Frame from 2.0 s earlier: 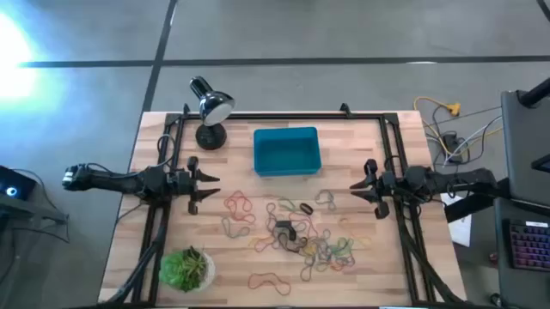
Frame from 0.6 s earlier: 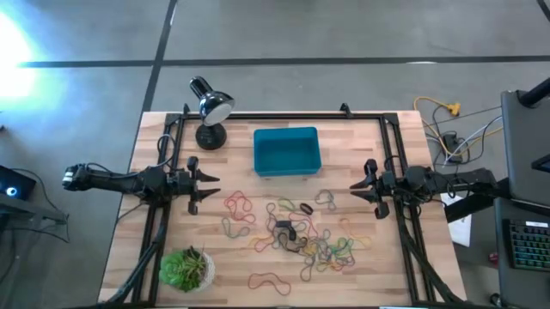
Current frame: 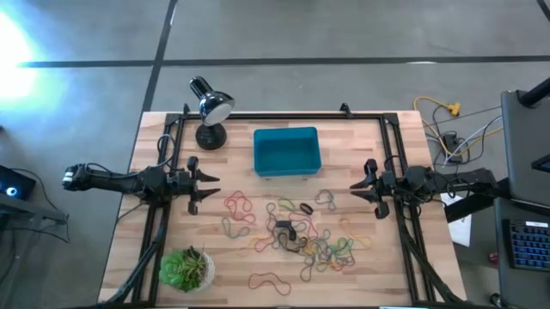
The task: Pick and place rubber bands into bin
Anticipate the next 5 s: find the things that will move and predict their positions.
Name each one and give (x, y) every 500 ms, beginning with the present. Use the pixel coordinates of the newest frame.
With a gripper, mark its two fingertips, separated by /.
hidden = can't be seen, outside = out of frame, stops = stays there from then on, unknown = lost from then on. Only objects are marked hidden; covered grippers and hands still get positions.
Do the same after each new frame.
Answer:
robot's left gripper: (222, 183)/(222, 191) (222, 183)/(222, 191) (218, 170)/(219, 178) (189, 150)/(187, 157) (194, 152)/(191, 159) (209, 164)/(206, 170) (215, 169)/(212, 175) (219, 172)/(216, 178) (222, 174)/(220, 180) (224, 175)/(222, 181) (226, 177)/(225, 183)
robot's right gripper: (350, 192)/(349, 189) (357, 183)/(356, 180) (366, 167)/(364, 164) (369, 166)/(367, 163) (377, 161)/(375, 158) (332, 184)/(331, 180) (312, 207)/(312, 204) (309, 216)/(309, 209) (304, 220)/(304, 213) (304, 215)/(305, 211) (307, 212)/(308, 209)

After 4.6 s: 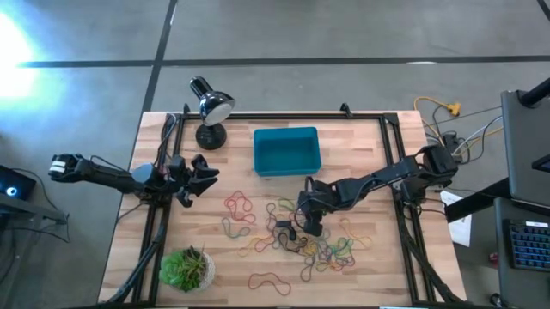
thick black rubber band: hidden hidden hidden hidden (296, 177) (299, 144) hidden (297, 163) stops
robot's left gripper: (225, 176)/(223, 182) (227, 177)/(225, 183) (228, 178)/(226, 184) (228, 178)/(226, 184) (228, 175)/(227, 181) (228, 171)/(228, 177) (228, 172)/(228, 177) (238, 187)/(237, 193) (259, 205)/(258, 212) (279, 214)/(277, 222) (286, 220)/(284, 227)
robot's right gripper: (304, 214)/(305, 210) (306, 211)/(307, 208) (306, 211)/(307, 208) (305, 211)/(305, 211) (297, 177)/(297, 177) (303, 148)/(303, 148) (301, 146)/(302, 144) (297, 157)/(299, 151) (311, 171)/(311, 166) (335, 185)/(334, 181) (346, 191)/(346, 188)

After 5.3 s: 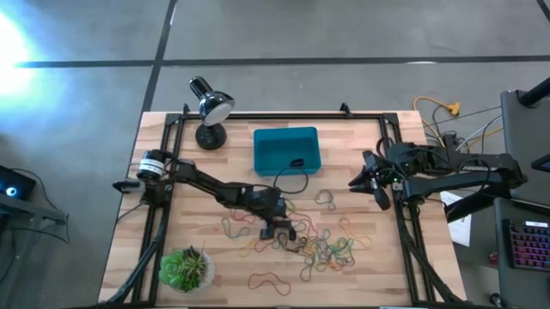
thick black rubber band: (283, 224) (289, 211) (294, 200) hidden hidden hidden hidden hidden (266, 162) stops
gray rubber band: (325, 199) (325, 199) (325, 199) (325, 199) (325, 199) (325, 199) (325, 199) (325, 199) (325, 199) (325, 198) (326, 185)
robot's left gripper: (287, 219)/(286, 226) (286, 220)/(286, 220) (295, 177)/(295, 177) (277, 144)/(277, 144) (274, 140)/(276, 143) (276, 141)/(278, 146) (276, 151)/(278, 157) (272, 157)/(273, 163) (272, 159)/(273, 165) (273, 161)/(273, 168) (271, 168)/(271, 175)
robot's right gripper: (349, 190)/(349, 187) (350, 191)/(350, 187) (348, 187)/(348, 184) (339, 186)/(339, 183) (323, 188)/(323, 185) (323, 190)/(323, 187) (331, 197)/(332, 190) (331, 203)/(333, 193) (328, 202)/(330, 193) (331, 195)/(331, 194) (324, 183)/(324, 183)

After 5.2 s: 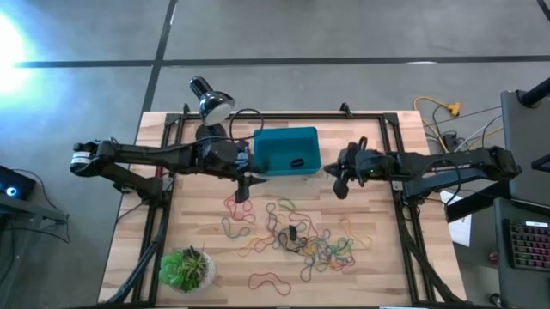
gray rubber band: (326, 174) (313, 156) (300, 150) (290, 151) stops
robot's left gripper: (265, 173)/(266, 180) (250, 188)/(251, 194) (249, 190)/(250, 195) (238, 196)/(238, 201) (230, 199)/(230, 204) (234, 205)/(233, 210) (233, 205)/(233, 209) (233, 201)/(233, 204) (231, 202)/(231, 205) (230, 207)/(230, 207) (241, 204)/(241, 204)
robot's right gripper: (324, 168)/(324, 168) (312, 145)/(313, 145) (296, 142)/(297, 141) (290, 148)/(292, 141) (308, 161)/(309, 154) (322, 171)/(323, 166) stops

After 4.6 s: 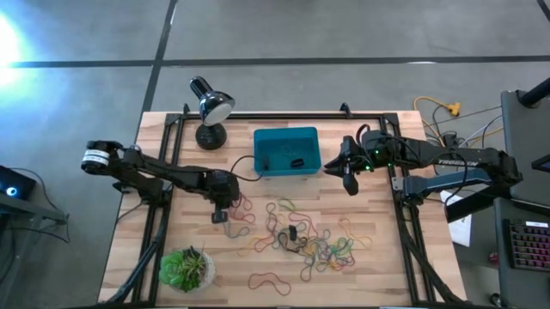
red rubber band: (239, 203) hidden hidden (270, 158) (274, 152) (276, 153) (276, 159) stops
robot's left gripper: (230, 207)/(230, 207) (244, 202)/(244, 202) (261, 180)/(261, 180) (273, 147)/(273, 147) (282, 140)/(282, 140) (280, 142)/(280, 142) (278, 143)/(280, 149) (266, 157)/(266, 164) (254, 159)/(255, 166) stops
robot's right gripper: (324, 171)/(324, 168) (324, 171)/(324, 168) (324, 171)/(324, 168) (323, 169)/(323, 166) (323, 168)/(323, 166) (323, 169)/(324, 167) (321, 173)/(322, 170) (302, 194)/(302, 191) (291, 206)/(290, 201) (283, 201)/(283, 197) (287, 201)/(287, 197)

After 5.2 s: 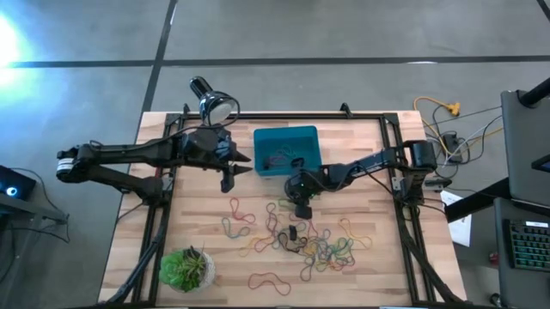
green rubber band: (290, 208) (290, 208) (293, 205) hidden hidden (300, 151) stops
robot's left gripper: (251, 161)/(252, 167) (252, 160)/(253, 167) (253, 160)/(254, 166) (253, 160)/(254, 166) (254, 159)/(254, 166) (255, 157)/(256, 164) (256, 157)/(257, 163) (256, 157)/(257, 164) (251, 167)/(251, 174) (240, 179)/(239, 186) (247, 200)/(245, 206)
robot's right gripper: (289, 201)/(289, 198) (289, 205)/(289, 202) (293, 203)/(293, 200) (297, 206)/(297, 206) (295, 192)/(295, 192) (301, 150)/(301, 150) (308, 137)/(308, 137) (304, 141)/(305, 140) (297, 156)/(298, 150) (306, 176)/(305, 171) (317, 201)/(316, 197)

